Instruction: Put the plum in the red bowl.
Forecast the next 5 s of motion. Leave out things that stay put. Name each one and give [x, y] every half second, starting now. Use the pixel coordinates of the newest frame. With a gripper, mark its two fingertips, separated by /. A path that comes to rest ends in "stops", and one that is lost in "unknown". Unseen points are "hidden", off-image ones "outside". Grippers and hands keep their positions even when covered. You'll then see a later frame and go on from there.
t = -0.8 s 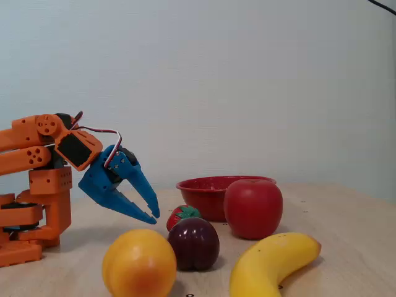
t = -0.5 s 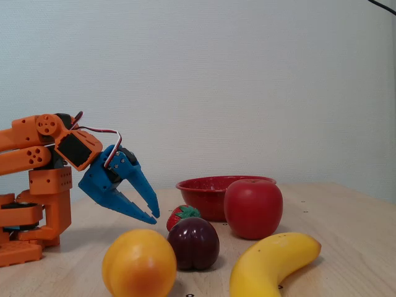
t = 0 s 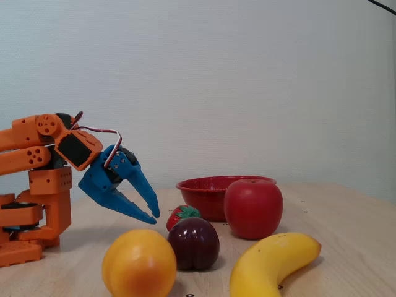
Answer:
dark purple plum: [193, 244] [193, 244] [193, 244] [193, 244] [193, 244] [193, 244] [193, 244] [193, 243] [193, 243] [205, 182] [216, 125]
blue gripper: [155, 222]/[158, 217] [152, 232]/[156, 227] [174, 165]/[179, 159] [154, 189]/[204, 187] [144, 213]/[225, 213] [151, 236]/[238, 234] [155, 249]/[239, 248] [160, 253]/[233, 255] [165, 256]/[227, 262] [178, 202]/[242, 194] [199, 146]/[247, 128]

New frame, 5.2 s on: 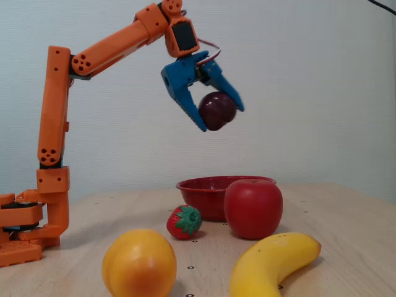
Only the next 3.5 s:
dark purple plum: [217, 111] [223, 137] [232, 178] [219, 192] [206, 197] [218, 194] [207, 196] [210, 198]
blue gripper: [205, 131]/[243, 111] [213, 154]/[245, 138] [219, 179]/[253, 159] [219, 154]/[247, 138] [207, 124]/[225, 115] [151, 131]/[156, 126] [125, 174]/[129, 169] [134, 223]/[139, 218]

